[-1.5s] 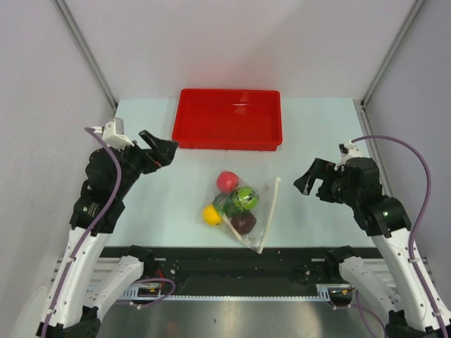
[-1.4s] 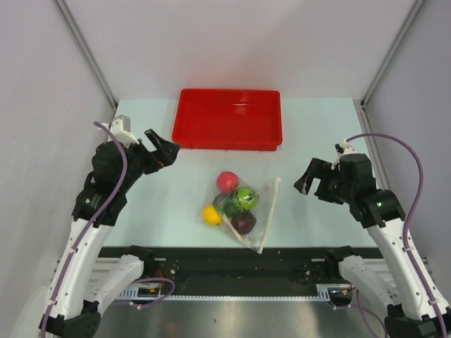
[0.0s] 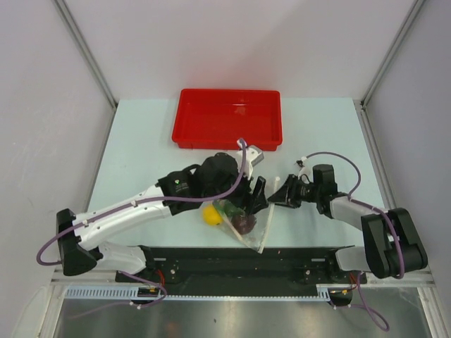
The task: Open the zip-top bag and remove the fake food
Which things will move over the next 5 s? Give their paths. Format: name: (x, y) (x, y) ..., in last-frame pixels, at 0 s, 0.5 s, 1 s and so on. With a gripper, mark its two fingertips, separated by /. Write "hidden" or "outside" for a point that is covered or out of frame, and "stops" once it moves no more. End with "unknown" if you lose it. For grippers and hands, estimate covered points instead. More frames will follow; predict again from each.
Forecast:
clear zip-top bag: (241, 208) (235, 198) (230, 188) (231, 187) (231, 187) (232, 187) (232, 187) (232, 187) (230, 184) (226, 179) (221, 172)
dark brown fake fruit: (243, 223) (238, 213) (235, 203) (238, 201) (241, 199) (243, 198) (243, 199) (244, 199) (243, 197) (239, 191) (234, 183)
fake green onion: (227, 218) (220, 212) (215, 206) (218, 205) (221, 205) (223, 205) (223, 205) (223, 206) (222, 204) (219, 199) (215, 193)
dark green fake avocado: (232, 208) (230, 198) (230, 189) (232, 186) (234, 184) (235, 182) (235, 182) (236, 183) (234, 182) (229, 178) (223, 173)
yellow fake lemon: (213, 215) (214, 212) (216, 209) (220, 207) (224, 205) (227, 204) (227, 204) (228, 205) (227, 204) (226, 200) (224, 194)
red fake peach: hidden hidden (214, 173) (213, 173) (211, 174) (210, 174) (209, 177) (209, 179) (207, 180) (206, 175) (204, 168)
small dark red fake plum: hidden hidden (233, 174) (231, 172) (229, 171) (227, 170) (226, 171) (226, 171) (223, 171) (218, 166) (212, 161)
robot's left gripper: (251, 190)/(268, 203) (228, 152)/(246, 156) (219, 145)/(232, 151) (225, 149)/(230, 154) (230, 153)/(230, 153) (225, 152)/(225, 152) (223, 154)/(223, 154) (222, 155)/(222, 155) (219, 153)/(219, 153) (212, 145)/(212, 145) (202, 141)/(202, 141)
robot's right gripper: (268, 199)/(270, 201) (251, 171)/(251, 171) (241, 166)/(241, 166) (237, 169)/(237, 169) (236, 168)/(238, 168) (228, 151)/(236, 150) (222, 147)/(229, 146) (222, 147)/(222, 147) (225, 151)/(225, 151) (236, 165)/(236, 165) (256, 194)/(258, 193)

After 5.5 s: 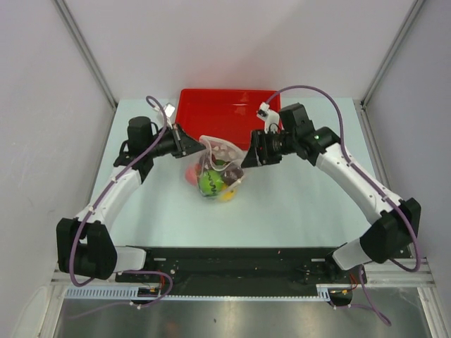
clear zip-top bag: (216, 169) (220, 170) (223, 172) (223, 172) (223, 172) (222, 172) (224, 174) (225, 176) (225, 176) (219, 177) (211, 177)
dark brown fake fruit: (231, 174) (235, 175) (238, 176) (238, 176) (238, 175) (236, 176) (237, 178) (237, 180) (237, 180) (231, 180) (223, 180)
small green striped watermelon: (211, 182) (214, 185) (218, 187) (217, 187) (217, 187) (214, 186) (217, 188) (220, 189) (219, 188) (210, 189) (201, 189)
fake green onion: (216, 191) (220, 192) (223, 193) (222, 193) (222, 193) (220, 193) (222, 194) (223, 194) (223, 194) (216, 197) (208, 198)
dark green fake avocado: (219, 168) (221, 170) (223, 173) (223, 173) (223, 173) (221, 172) (224, 171) (226, 170) (226, 170) (220, 175) (210, 177)
yellow fake lemon: (225, 192) (227, 192) (229, 192) (229, 192) (228, 192) (229, 193) (235, 193) (240, 192) (240, 192) (228, 197) (213, 199)
red fake peach: (195, 175) (196, 179) (197, 182) (196, 183) (196, 183) (198, 182) (204, 183) (210, 183) (209, 181) (197, 182) (181, 184)
small dark red fake plum: (206, 164) (207, 166) (209, 168) (208, 168) (207, 168) (206, 167) (211, 166) (215, 165) (215, 165) (214, 166) hidden
robot's left gripper: (205, 146)/(205, 146) (207, 150)/(207, 150) (208, 154)/(208, 154) (208, 155)/(208, 155) (209, 156)/(209, 156) (195, 156)/(211, 151) (211, 171)/(221, 166) (206, 179)/(218, 167) (216, 172)/(216, 172) (207, 167)/(207, 167) (210, 172)/(210, 172)
robot's right gripper: (243, 166)/(252, 165) (242, 150)/(258, 148) (229, 157)/(241, 152) (228, 161)/(239, 156) (228, 160)/(241, 153) (231, 161)/(231, 161) (232, 162)/(232, 162) (232, 162)/(232, 162) (231, 162)/(231, 162) (234, 165)/(239, 165) (226, 152)/(235, 149)

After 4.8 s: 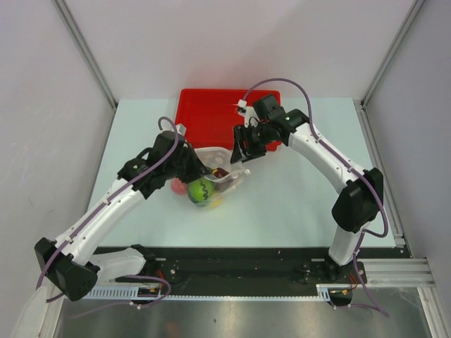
dark brown fake fruit: (222, 179) (223, 181) (224, 182) (223, 182) (222, 182) (219, 164) (241, 127) (253, 112) (260, 115) (266, 117) (267, 122)
small green striped watermelon: (201, 189) (201, 188) (201, 188) (200, 189) (200, 189) (199, 188) (201, 189) (215, 190) (222, 191) stops
yellow fake lemon: (213, 199) (213, 199) (211, 200) (207, 202) (205, 203) (203, 203) (203, 203) (203, 202) (205, 203) stops
robot's left gripper: (210, 172)/(210, 172) (211, 171)/(211, 171) (212, 171)/(212, 171) (218, 173)/(218, 173) (217, 173)/(217, 173) (212, 175)/(212, 175) (210, 178)/(210, 178) (212, 182)/(212, 182) (213, 178)/(213, 178) (215, 178)/(215, 178) (218, 175)/(218, 175)
robot's right gripper: (232, 162)/(241, 161) (217, 160)/(222, 158) (218, 179)/(230, 175) (217, 188)/(233, 183) (216, 184)/(230, 179) (215, 167)/(230, 162) (231, 128)/(247, 127) (248, 114)/(263, 112) (254, 110)/(271, 107) (252, 103)/(273, 104) (228, 141)/(240, 140)

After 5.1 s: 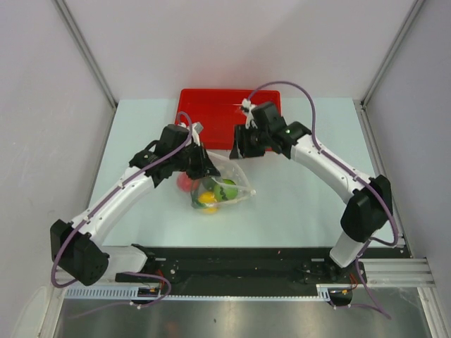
small green striped watermelon: (225, 190) (226, 191) (226, 191) (226, 195) (226, 184) (231, 148) (245, 127) (251, 129) (250, 131) hidden hidden
robot's left gripper: (219, 174)/(219, 174) (221, 174)/(221, 174) (223, 177)/(223, 177) (223, 182)/(223, 182) (221, 181)/(221, 181) (217, 185)/(217, 185) (214, 188)/(214, 188) (213, 185)/(213, 185) stops
robot's right gripper: (230, 157)/(240, 156) (222, 184)/(238, 179) (219, 190)/(236, 184) (221, 196)/(232, 191) (221, 186)/(234, 182) (228, 151)/(243, 149) (241, 128)/(255, 128) (247, 127)/(260, 129) (241, 132)/(259, 133) (240, 146)/(260, 146) (219, 184)/(226, 180)

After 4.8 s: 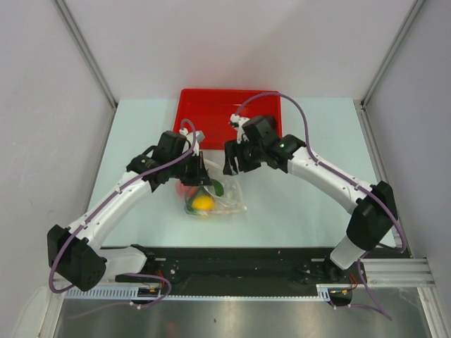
clear zip-top bag: (210, 189) (210, 189) (208, 192) (207, 195) (208, 196) (210, 190) (208, 184) (205, 181) (200, 185) stops
fake green onion: (202, 208) (202, 208) (201, 210) (201, 211) (206, 207) (209, 197) (202, 187) (209, 182) (222, 168) (219, 130) (215, 96)
dark green fake avocado: (215, 188) (215, 188) hidden hidden hidden (216, 188) (211, 181) (213, 176) (210, 180) stops
red fake peach: (185, 189) (185, 189) (182, 192) (183, 191) (183, 189) hidden hidden (185, 174) (183, 181) (182, 184) (180, 185)
small dark red fake plum: hidden hidden hidden hidden hidden (207, 177) (201, 170) (195, 170) (198, 179) (197, 181) (195, 182)
robot's left gripper: (212, 183)/(212, 183) (212, 184)/(212, 184) (212, 192)/(212, 192) (213, 194)/(213, 194) (211, 196)/(211, 196) (206, 192)/(206, 192) (204, 183)/(204, 183) (191, 180)/(191, 180) (183, 186)/(183, 186) (184, 188)/(184, 188) (183, 191)/(183, 191)
robot's right gripper: (225, 172)/(238, 168) (215, 191)/(220, 189) (214, 210)/(221, 206) (219, 222)/(225, 218) (221, 216)/(221, 216) (229, 197)/(229, 197) (216, 186)/(216, 186) (231, 179)/(231, 179) (244, 171)/(244, 171) (243, 148)/(243, 148) (228, 107)/(228, 107)

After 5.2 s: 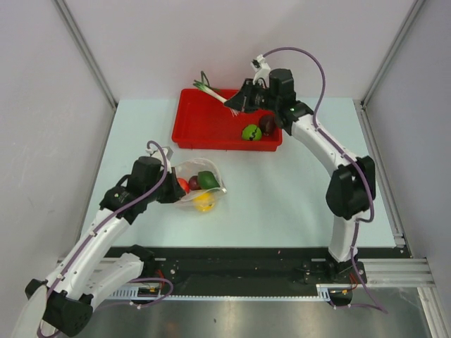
fake green onion: (215, 94) (214, 116) (214, 121) stops
dark green fake avocado: (208, 180) (208, 180) (209, 179) (209, 179) (209, 179) (210, 179) (212, 178) (213, 179) (213, 175) (213, 155) (229, 130)
robot's left gripper: (184, 192)/(184, 192) (186, 194)/(186, 194) (188, 194)/(188, 194) (190, 194)/(190, 194) (190, 193)/(190, 193) (191, 193)/(191, 193) (198, 187)/(198, 187) (200, 187)/(200, 187) (201, 188)/(201, 188) (199, 192)/(199, 192) (197, 194)/(197, 194)
robot's right gripper: (226, 104)/(226, 104) (219, 129)/(219, 129) (208, 135)/(223, 138) (229, 158)/(247, 159) (209, 181)/(215, 178) (200, 182)/(211, 175) (202, 176)/(218, 167) (206, 180)/(218, 173) (207, 177)/(217, 172) (206, 153)/(218, 149) (235, 108)/(247, 108)

